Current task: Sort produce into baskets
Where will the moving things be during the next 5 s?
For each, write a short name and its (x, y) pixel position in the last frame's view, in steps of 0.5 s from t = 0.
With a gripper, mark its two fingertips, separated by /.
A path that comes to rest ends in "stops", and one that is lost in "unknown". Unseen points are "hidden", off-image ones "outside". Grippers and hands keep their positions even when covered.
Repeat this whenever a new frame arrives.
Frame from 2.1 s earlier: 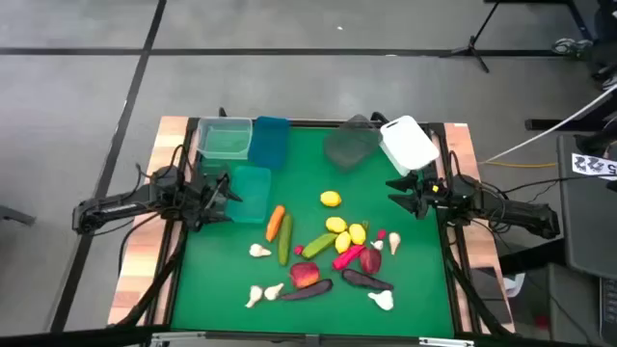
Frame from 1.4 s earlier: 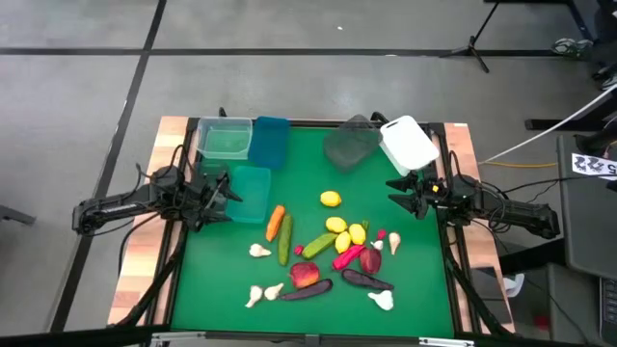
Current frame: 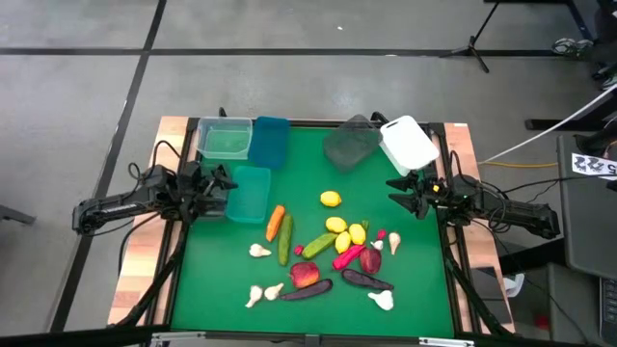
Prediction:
robot's left gripper: (238, 187)/(227, 201) (239, 184)/(228, 195) (236, 169)/(227, 180) (264, 184)/(264, 199) (273, 229)/(274, 248) (258, 238)/(262, 257) (258, 240)/(260, 259) (257, 244)/(258, 258) (257, 246)/(259, 255) (254, 239)/(259, 248) (225, 178)/(235, 181)

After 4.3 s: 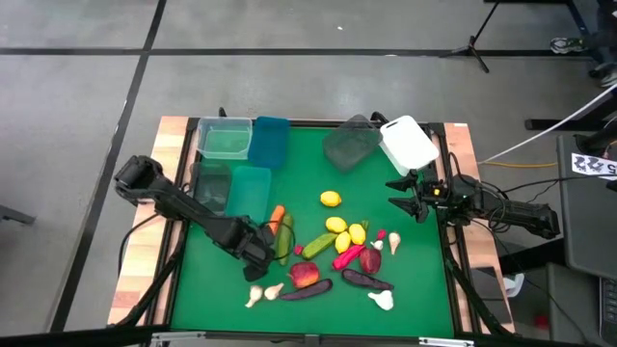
white garlic bulb: hidden hidden hidden hidden hidden (215, 191) (211, 192) (207, 194) stops
robot's left gripper: (256, 245)/(259, 255) (234, 204)/(243, 209) (217, 149)/(227, 151) (215, 140)/(224, 143) (210, 171)/(220, 175) (209, 178)/(221, 184) (233, 196)/(244, 207) (265, 256)/(271, 270) (260, 286)/(269, 302) (245, 288)/(255, 303) (251, 287)/(261, 302)

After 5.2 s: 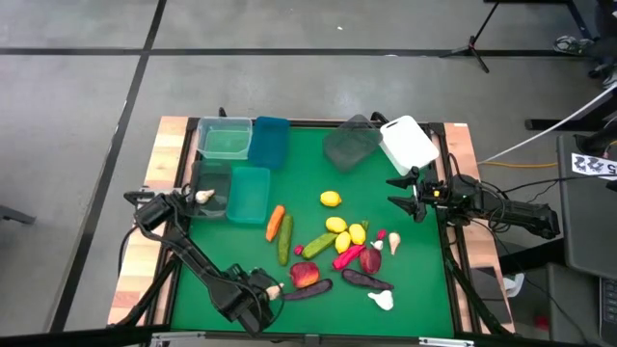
robot's left gripper: (250, 286)/(260, 301) (248, 281)/(254, 289) (242, 251)/(250, 258) (228, 185)/(237, 190) (204, 181)/(214, 184) (209, 177)/(218, 178) (210, 175)/(222, 178) (222, 174)/(236, 179) (208, 175)/(223, 180) (249, 167)/(261, 175) (252, 177)/(264, 185)

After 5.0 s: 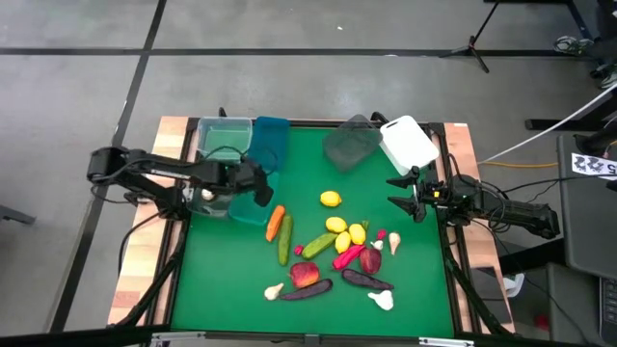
robot's left gripper: (252, 177)/(264, 185) (241, 180)/(254, 188) (243, 177)/(256, 185) (261, 215)/(267, 230) (262, 237)/(267, 253) (272, 261)/(276, 278) (274, 268)/(279, 286) (270, 275)/(276, 292) (273, 281)/(279, 298) (270, 281)/(275, 298) (267, 275)/(271, 292)

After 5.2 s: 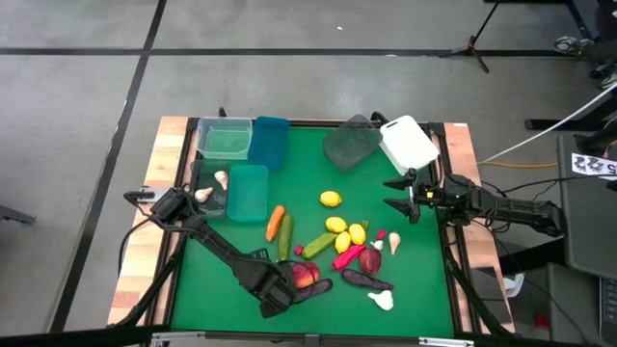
robot's left gripper: (268, 276)/(272, 291) (267, 280)/(270, 290) (247, 239)/(253, 248) (226, 183)/(236, 187) (211, 175)/(221, 177) (213, 173)/(224, 176) (220, 171)/(238, 178) (279, 188)/(290, 204) (285, 196)/(297, 210) (281, 193)/(293, 206) (274, 197)/(287, 209)

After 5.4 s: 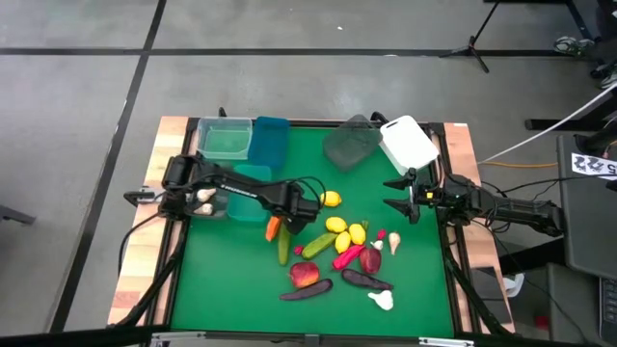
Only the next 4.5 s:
orange carrot: (275, 223) (275, 223) (274, 223) (279, 223) (279, 185) (272, 141) (267, 132) (269, 139) stops
robot's left gripper: (274, 202)/(287, 215) (271, 207)/(284, 220) (276, 211)/(283, 218) (282, 212)/(286, 217) (291, 174)/(296, 180) (273, 114)/(279, 118) (266, 122)/(272, 124) (266, 123)/(278, 131) (308, 148)/(313, 164) (336, 176)/(334, 193)

